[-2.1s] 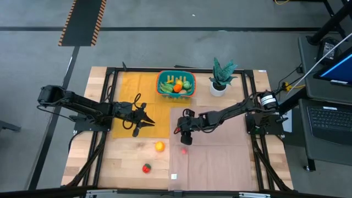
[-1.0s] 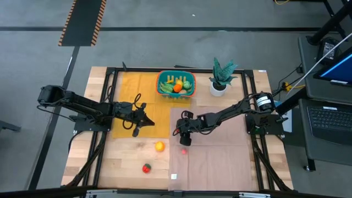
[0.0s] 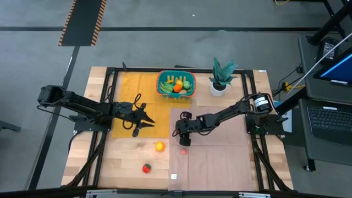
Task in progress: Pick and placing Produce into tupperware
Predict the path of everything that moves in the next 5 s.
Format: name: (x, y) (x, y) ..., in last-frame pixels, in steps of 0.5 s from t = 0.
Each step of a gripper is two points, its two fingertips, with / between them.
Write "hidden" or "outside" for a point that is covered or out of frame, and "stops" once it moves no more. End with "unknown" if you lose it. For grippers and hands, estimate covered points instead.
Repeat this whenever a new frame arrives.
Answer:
small red fruit: (177, 133) (177, 133) (177, 133) (177, 133) hidden hidden hidden hidden (180, 110) (184, 105) (186, 98)
robot's right gripper: (177, 133)/(178, 127) (177, 132)/(178, 127) (177, 132)/(178, 127) (177, 132)/(178, 128) (176, 127)/(176, 123) (173, 122)/(174, 118) (173, 122)/(173, 118) (174, 117)/(175, 113) (178, 113)/(179, 109) (182, 107)/(184, 103) (185, 100)/(187, 96)

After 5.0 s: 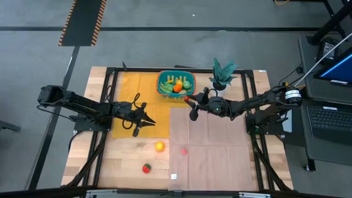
small red fruit: (186, 98) (185, 91) (185, 90) hidden hidden hidden hidden hidden hidden hidden hidden
robot's right gripper: (185, 100)/(187, 96) (184, 93)/(186, 90) (184, 91)/(186, 88) (185, 87)/(186, 84) (181, 90)/(182, 88) (180, 92)/(182, 89) (179, 91)/(181, 88) (175, 84)/(177, 81) (177, 100)/(177, 95) (178, 109)/(178, 104) (179, 119)/(179, 114)

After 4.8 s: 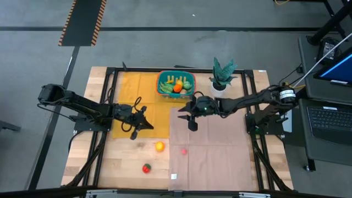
robot's left gripper: (154, 128)/(154, 129) (155, 126)/(154, 128) (156, 124)/(154, 131) (155, 130)/(154, 137) (160, 142)/(160, 149) (159, 144)/(159, 153) (160, 141)/(160, 154) (160, 140)/(161, 152) (159, 140)/(160, 152) (160, 139)/(161, 151) (161, 138)/(162, 148)
robot's right gripper: (178, 117)/(179, 111) (179, 119)/(179, 114) (179, 119)/(179, 114) (183, 122)/(183, 117) (186, 125)/(186, 120) stops

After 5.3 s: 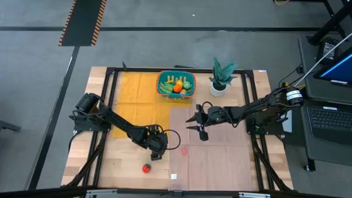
yellow-orange citrus fruit: hidden hidden hidden (156, 133) (156, 124) (157, 116) (157, 107) (158, 100) (163, 89) (165, 85) (167, 82)
robot's left gripper: (161, 139)/(162, 147) (161, 138)/(161, 146) (159, 135)/(159, 143) (159, 131)/(158, 140) (158, 123)/(157, 132) (160, 112)/(160, 121) (159, 103)/(162, 111) (160, 96)/(162, 103) (167, 84)/(169, 91) (173, 80)/(175, 87) (171, 79)/(173, 86)
robot's right gripper: (187, 128)/(186, 123) (187, 128)/(186, 123) (192, 129)/(191, 123) (192, 128)/(191, 123) (192, 127)/(191, 122) (192, 127)/(191, 122) (192, 127)/(191, 122) (192, 127)/(191, 122) (191, 123)/(191, 118) (191, 123)/(191, 117) (191, 116)/(191, 110)

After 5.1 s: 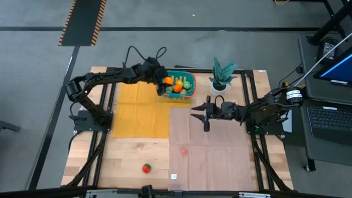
yellow-orange citrus fruit: (168, 81) (167, 83) (167, 85) (166, 86) (164, 88) stops
robot's left gripper: (170, 78)/(172, 85) (169, 79)/(170, 86) (169, 82)/(170, 89) (167, 84)/(169, 91) (167, 83)/(169, 90) (167, 81)/(168, 89) (163, 96)/(162, 105) (157, 105)/(156, 115) (156, 105)/(156, 115) (156, 106)/(156, 115) (157, 112)/(155, 122)
robot's right gripper: (191, 115)/(191, 110) (191, 110)/(192, 105) (191, 109)/(192, 104) (191, 109)/(192, 104) (191, 109)/(192, 104) (191, 109)/(192, 104) (191, 109)/(192, 104) (191, 110)/(192, 105) (191, 123)/(192, 116) (193, 143)/(192, 133) (192, 152)/(191, 143)

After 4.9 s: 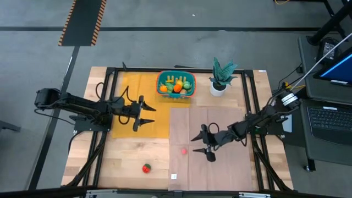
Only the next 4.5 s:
small pink fruit: (184, 151) (184, 151) (184, 151) (184, 151) (184, 151) (184, 151) (184, 151) (183, 151) (181, 140) (180, 127)
robot's right gripper: (193, 151)/(191, 141) (187, 155)/(186, 146) (185, 157)/(184, 148) (185, 157)/(184, 148) (184, 157)/(183, 148) (183, 157)/(183, 147) (183, 154)/(183, 148) (183, 154)/(183, 149) (180, 146)/(179, 141) (179, 128)/(179, 123)

